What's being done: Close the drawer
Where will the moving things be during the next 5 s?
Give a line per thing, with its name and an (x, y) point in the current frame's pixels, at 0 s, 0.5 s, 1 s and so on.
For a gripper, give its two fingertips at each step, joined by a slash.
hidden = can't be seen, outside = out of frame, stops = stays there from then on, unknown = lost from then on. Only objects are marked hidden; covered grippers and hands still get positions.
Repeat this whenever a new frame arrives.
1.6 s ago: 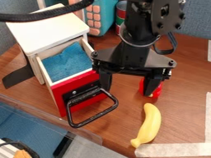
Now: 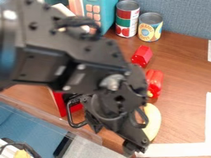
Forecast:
red-fronted wooden drawer: (75, 79) (75, 79) (75, 79) (74, 78) (71, 71) (67, 62) (65, 58) (62, 53) (60, 48) stops
yellow toy banana: (149, 125) (149, 125) (149, 125) (151, 123) (164, 119) stops
black robot gripper: (97, 133)/(128, 156) (100, 142)/(126, 157) (103, 137)/(128, 154) (104, 129)/(129, 147) (101, 121)/(124, 137) (89, 112)/(111, 126) (81, 108)/(103, 121) (73, 104)/(95, 116) (65, 99)/(87, 111) (81, 105)/(105, 121) (91, 108)/(115, 128)

